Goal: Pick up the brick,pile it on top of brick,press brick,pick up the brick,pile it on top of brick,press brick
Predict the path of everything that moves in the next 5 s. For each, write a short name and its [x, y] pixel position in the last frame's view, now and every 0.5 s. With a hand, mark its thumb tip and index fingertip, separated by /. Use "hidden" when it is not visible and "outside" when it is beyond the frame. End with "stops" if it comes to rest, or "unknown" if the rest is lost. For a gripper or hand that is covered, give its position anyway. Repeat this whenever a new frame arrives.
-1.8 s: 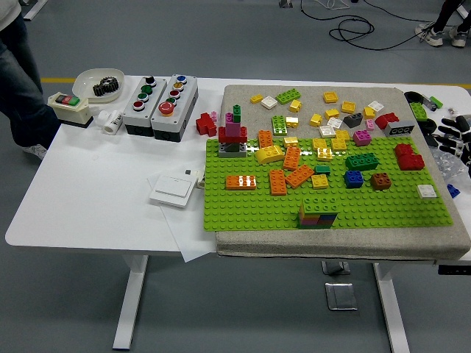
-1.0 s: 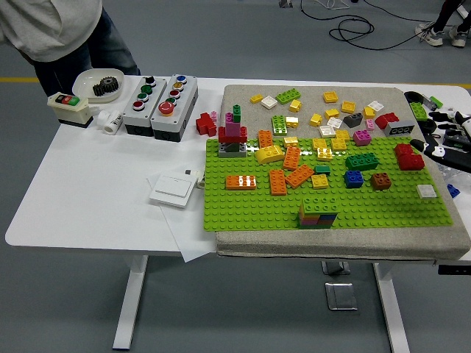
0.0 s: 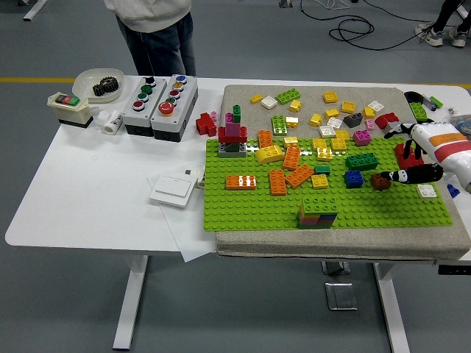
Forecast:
white robot hand: [380, 175]/[385, 138] [372, 173]/[378, 141] [361, 163]/[364, 131] [355, 170]/[356, 138] [369, 181]/[367, 153] [378, 189]/[375, 165] [367, 188]/[365, 164] [355, 190]/[353, 165] [352, 189]/[352, 165] [353, 188]/[354, 168] [353, 189]/[354, 170]
human hand on the left: outside [156, 31]/[158, 35] [185, 49]/[182, 54] [199, 15]/[196, 21] [202, 13]/[200, 18] [205, 11]/[204, 16] [203, 12]/[202, 17] stops

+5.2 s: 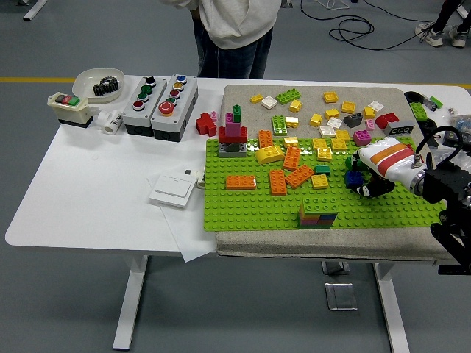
blue square brick: [354, 179] [351, 176] [347, 165] [340, 164] [328, 187] [324, 200] stops
white robot hand: [352, 189]/[353, 171] [349, 186]/[351, 166] [346, 175]/[348, 155] [339, 175]/[341, 154] [327, 198]/[328, 177] [324, 211]/[324, 190] [324, 214]/[324, 193] [324, 213]/[323, 192] [323, 213]/[323, 191] [323, 214]/[321, 186] [322, 216]/[316, 174]
human hand on the left: [200, 13]/[199, 18] [200, 13]/[199, 18] [200, 13]/[199, 18] [201, 16]/[201, 21] [203, 23]/[203, 29] [205, 31]/[205, 37] [217, 31]/[218, 37] [240, 25]/[240, 31] [245, 23]/[245, 29] [237, 24]/[237, 29] outside

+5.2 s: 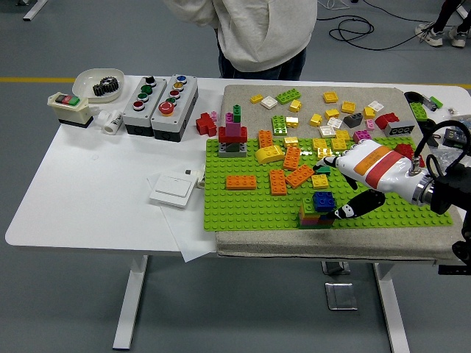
white robot hand: [321, 217]/[313, 169] [331, 212]/[326, 145] [325, 248]/[319, 187] [318, 261]/[310, 203] [314, 262]/[305, 206] [313, 262]/[305, 208] [311, 265]/[301, 211] [312, 261]/[302, 207] [319, 226]/[320, 174] [353, 172]/[358, 126] [357, 160]/[364, 122]
human hand on the left: outside outside outside [200, 34]/[202, 43] [194, 59]/[182, 63] [184, 76]/[164, 76] stops
human hand on the right: outside outside outside outside [289, 112]/[301, 130] [284, 115]/[298, 137] [283, 117]/[297, 140] [283, 117]/[297, 140] [283, 117]/[297, 140] [283, 117]/[297, 140] [300, 119]/[317, 140]

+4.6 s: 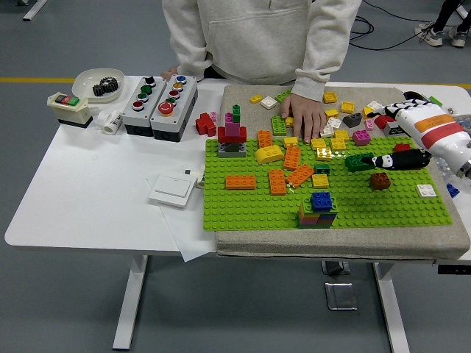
white robot hand: [361, 160]/[366, 115] [356, 160]/[363, 123] [351, 161]/[359, 131] [349, 168]/[353, 138] [359, 172]/[361, 148] [366, 174]/[372, 152] [360, 173]/[366, 150] [361, 173]/[369, 154] [360, 173]/[371, 156] [359, 172]/[371, 158] [359, 173]/[372, 160]
human hand on the right: [283, 117]/[297, 140] [304, 119]/[321, 140] [320, 122]/[342, 142] [317, 132]/[345, 153] [319, 138]/[351, 155] [307, 121]/[333, 138] [306, 124]/[333, 139] [307, 127]/[333, 143] stops

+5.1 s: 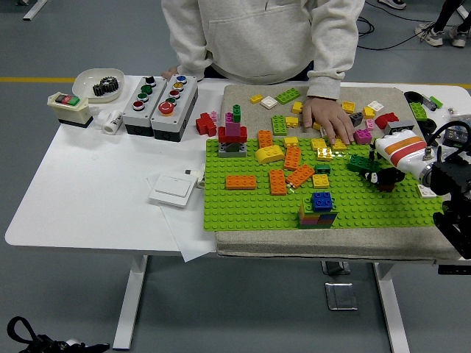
long dark green brick: [364, 165] [364, 165] [366, 161] [362, 145] [334, 145] [322, 186] [323, 190] [322, 195] stops
white robot hand: [359, 174]/[372, 160] [358, 174]/[372, 162] [361, 168]/[376, 157] [358, 154]/[372, 143] [333, 157]/[343, 140] [325, 198]/[327, 176] [328, 202]/[328, 180] [327, 207]/[327, 185] stops
human hand on the right: [307, 128]/[333, 144] [307, 129]/[333, 144] [307, 129]/[333, 144] [307, 129]/[333, 144] [307, 129]/[333, 144] [307, 129]/[333, 144] [307, 119]/[336, 139] [322, 86]/[348, 104] [347, 85]/[375, 85] [345, 85]/[376, 85] [343, 85]/[376, 85]

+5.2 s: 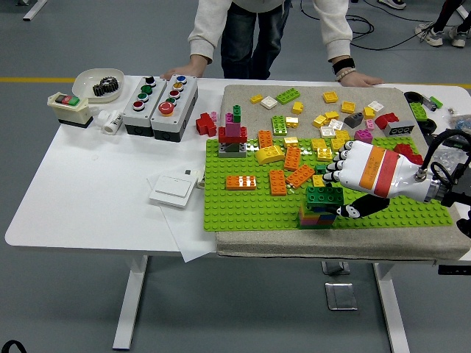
white robot hand: [327, 209]/[329, 187] [327, 208]/[327, 185] [329, 210]/[327, 185] [334, 213]/[324, 180] [339, 201]/[326, 151] [333, 200]/[327, 138] [322, 228]/[318, 172] [323, 247]/[311, 196] [322, 253]/[310, 205] [325, 251]/[316, 204] [327, 251]/[321, 202]

